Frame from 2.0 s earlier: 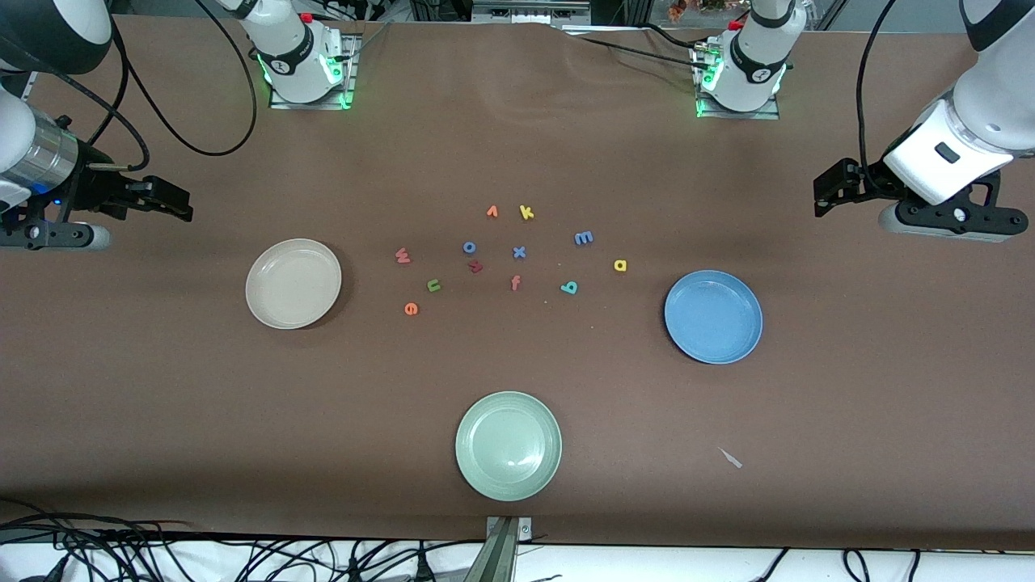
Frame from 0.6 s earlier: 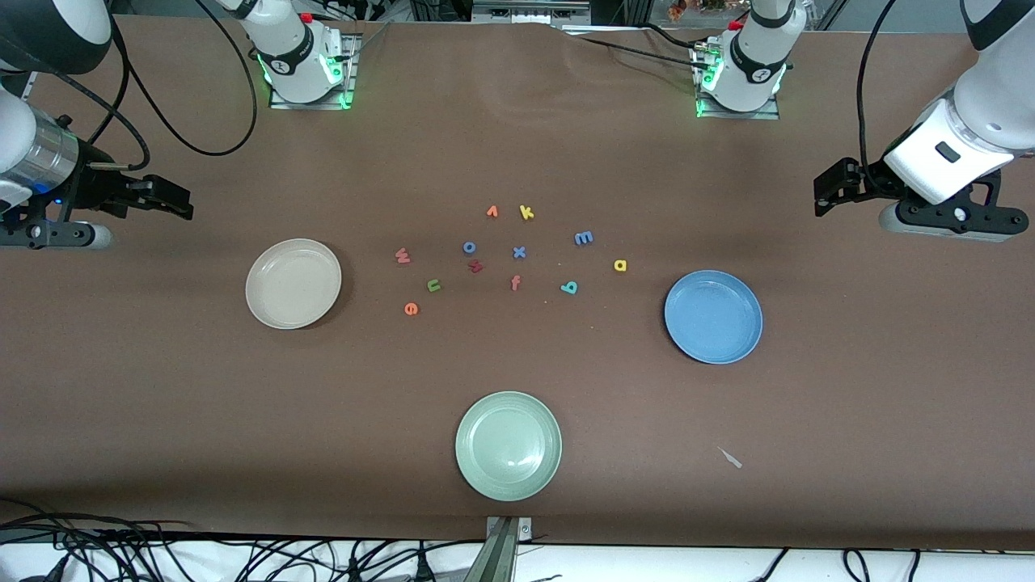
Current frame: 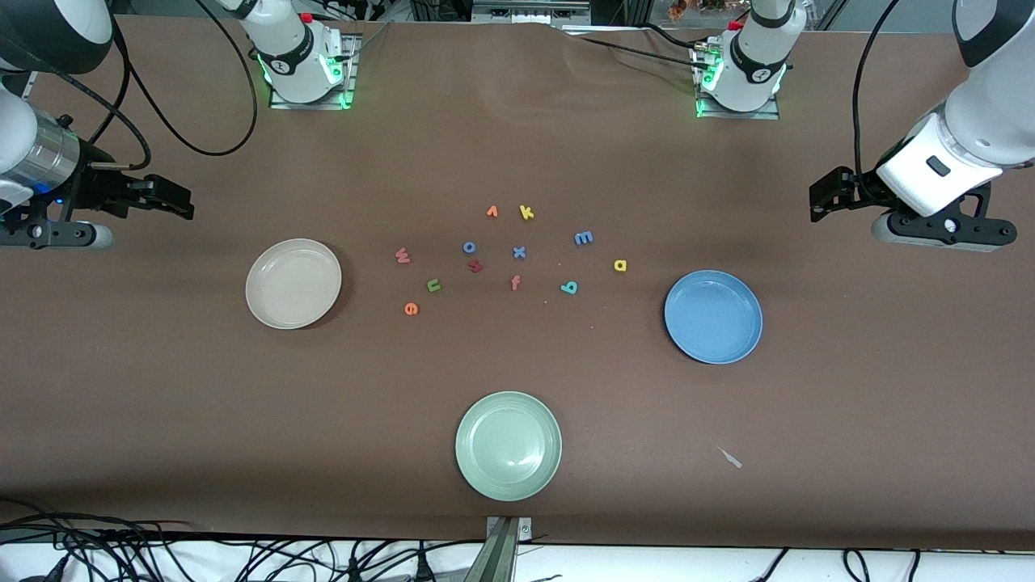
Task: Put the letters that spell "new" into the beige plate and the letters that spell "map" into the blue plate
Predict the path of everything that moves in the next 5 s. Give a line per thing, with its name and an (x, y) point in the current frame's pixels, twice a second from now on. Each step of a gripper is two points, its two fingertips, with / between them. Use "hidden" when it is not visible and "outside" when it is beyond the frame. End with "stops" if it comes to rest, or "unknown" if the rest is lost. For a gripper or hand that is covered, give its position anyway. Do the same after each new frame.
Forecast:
robot's left gripper: (814, 215)/(878, 222) (814, 215)/(878, 222) (813, 216)/(877, 223) (806, 218)/(869, 225) (802, 217)/(865, 225) (802, 217)/(865, 225) (802, 217)/(865, 225) (802, 217)/(865, 225) (802, 217)/(865, 225) (802, 218)/(865, 226) (790, 218)/(853, 227)

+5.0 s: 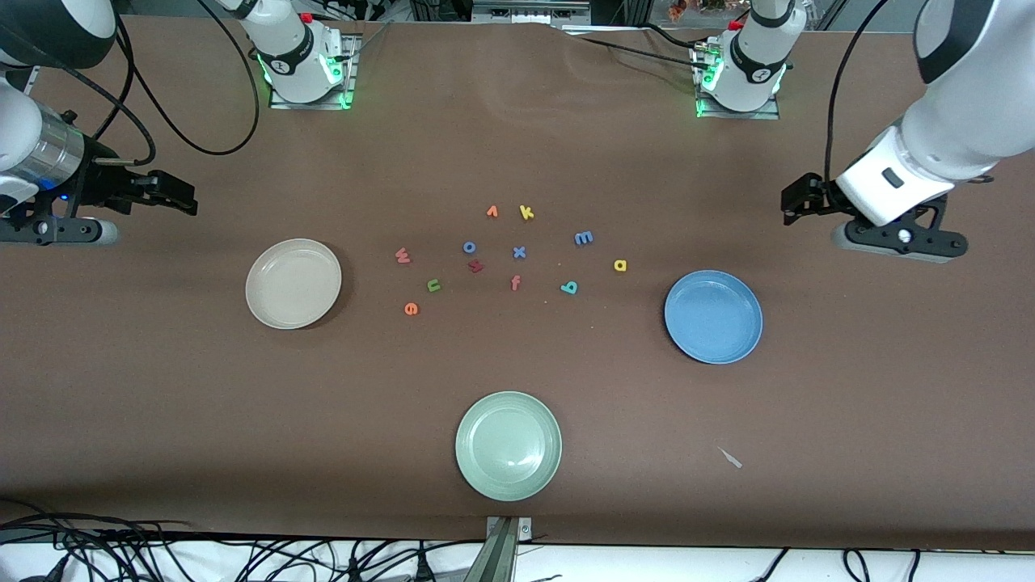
robot's left gripper: (787, 219)/(849, 228) (742, 225)/(800, 238) (648, 202)/(698, 225) (576, 210)/(612, 240) (581, 213)/(602, 250) (586, 215)/(602, 252) (580, 212)/(595, 250) (581, 214)/(595, 250) (581, 214)/(595, 251) (577, 209)/(590, 245) (577, 216)/(586, 249)
robot's right gripper: (134, 209)/(193, 210) (134, 209)/(194, 210) (134, 209)/(194, 209) (134, 209)/(194, 209) (136, 209)/(195, 209) (181, 216)/(234, 214) (251, 238)/(302, 230) (314, 260)/(362, 253) (360, 258)/(403, 248) (372, 263)/(412, 252) (380, 262)/(417, 252)

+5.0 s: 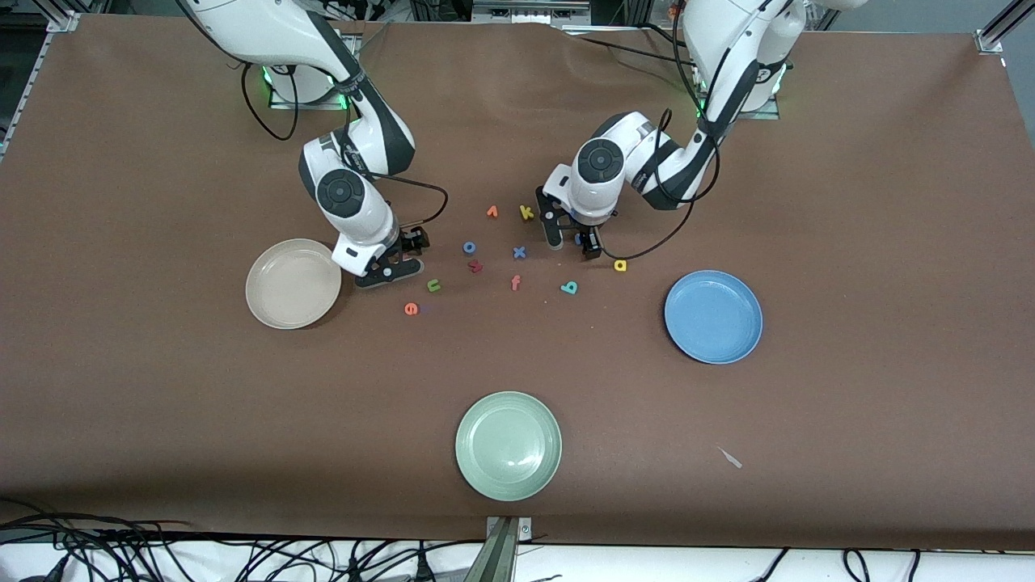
robot's left gripper: (577, 217)/(586, 250) (577, 231)/(581, 247) (581, 232)/(584, 243) (601, 217)/(605, 229) (665, 245)/(672, 257) (735, 292)/(745, 302) (745, 325)/(755, 334) (736, 326)/(746, 333) (716, 313)/(732, 325) (711, 301)/(748, 327) (654, 278)/(698, 291)
robot's right gripper: (381, 262)/(418, 251) (391, 259)/(414, 253) (396, 260)/(408, 256) (384, 263)/(395, 260) (317, 282)/(329, 279) (297, 286)/(319, 280) (305, 290)/(349, 286) (358, 298)/(401, 301) (382, 311)/(424, 312) (392, 309)/(427, 308) (398, 309)/(422, 308)

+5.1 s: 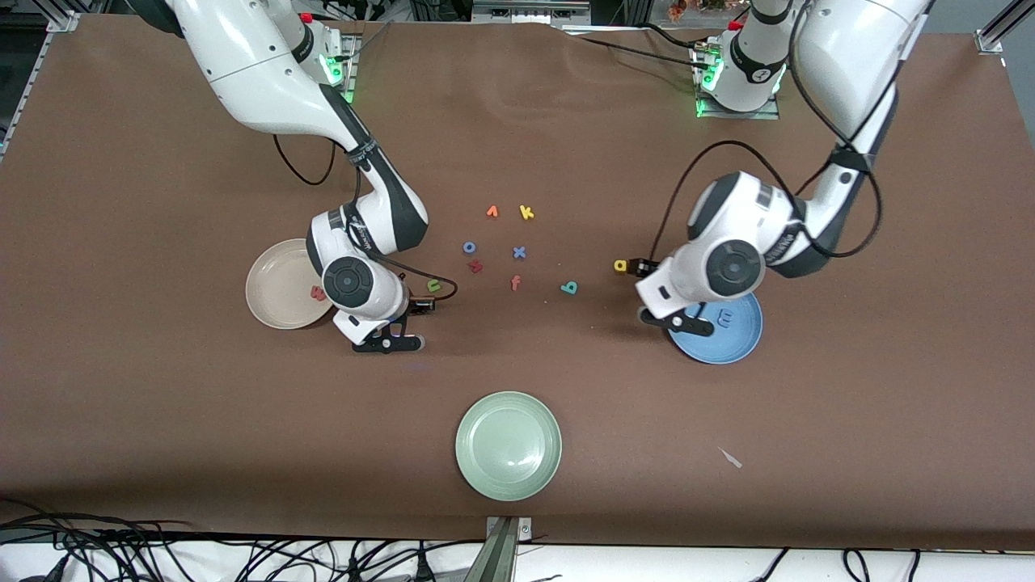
robot's left gripper: (638, 270)/(681, 280) (595, 257)/(636, 264) (594, 259)/(634, 264) (594, 259)/(633, 265) (601, 261)/(628, 266) (611, 264)/(623, 266) (653, 273)/(666, 276) (702, 296)/(715, 301) (694, 305)/(713, 312) (683, 302)/(725, 317) (663, 298)/(706, 313)
robot's right gripper: (399, 310)/(421, 309) (404, 310)/(417, 310) (395, 307)/(407, 306) (335, 292)/(348, 291) (297, 284)/(313, 283) (309, 290)/(352, 288) (378, 288)/(421, 291) (409, 287)/(450, 290) (414, 284)/(451, 287) (421, 285)/(447, 286) (427, 285)/(444, 286)

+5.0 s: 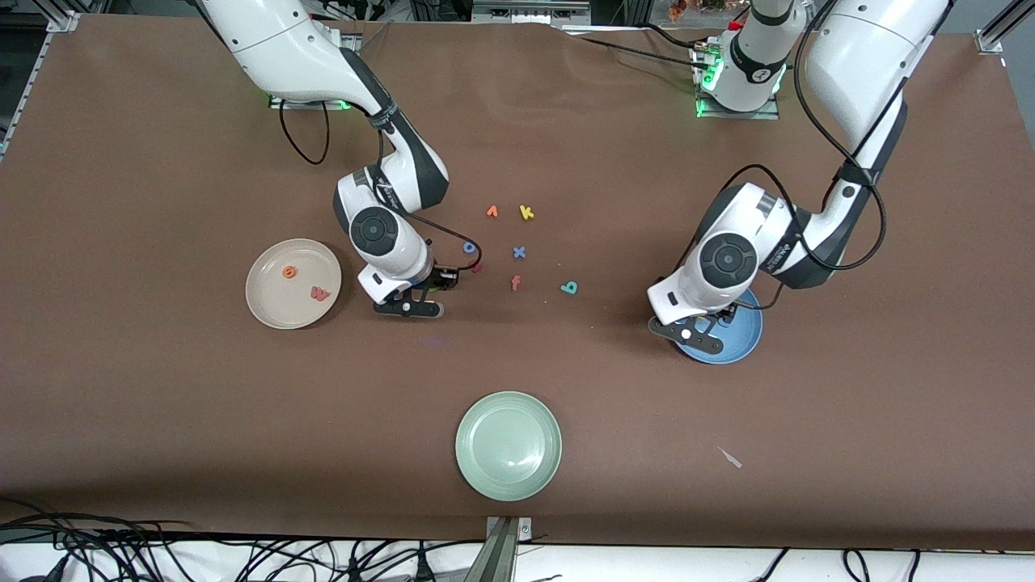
robot's left gripper: (665, 298)/(708, 314) (631, 299)/(676, 308) (598, 301)/(642, 304) (576, 302)/(619, 303) (556, 297)/(598, 298) (549, 286)/(587, 282) (551, 286)/(581, 283) (556, 286)/(572, 284) (566, 285)/(583, 284) (627, 297)/(645, 298) (693, 316)/(712, 320)
robot's right gripper: (426, 285)/(444, 286) (429, 286)/(442, 287) (396, 292)/(410, 292) (323, 282)/(338, 281) (290, 279)/(316, 278) (277, 276)/(324, 272) (253, 262)/(304, 256) (211, 242)/(267, 235) (160, 226)/(218, 222) (141, 230)/(200, 228) (137, 230)/(196, 228)

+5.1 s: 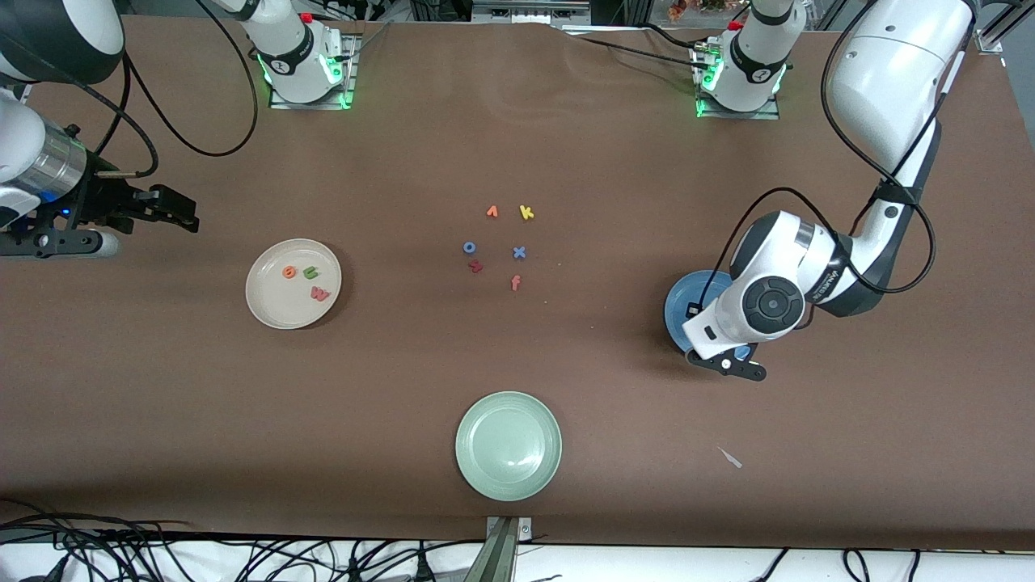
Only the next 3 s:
robot's left gripper: (705, 319)/(724, 323) (690, 315)/(716, 322) (693, 317)/(742, 330) (791, 299)/(856, 302) (820, 244)/(887, 249) (823, 219)/(888, 224) (822, 215)/(888, 220)

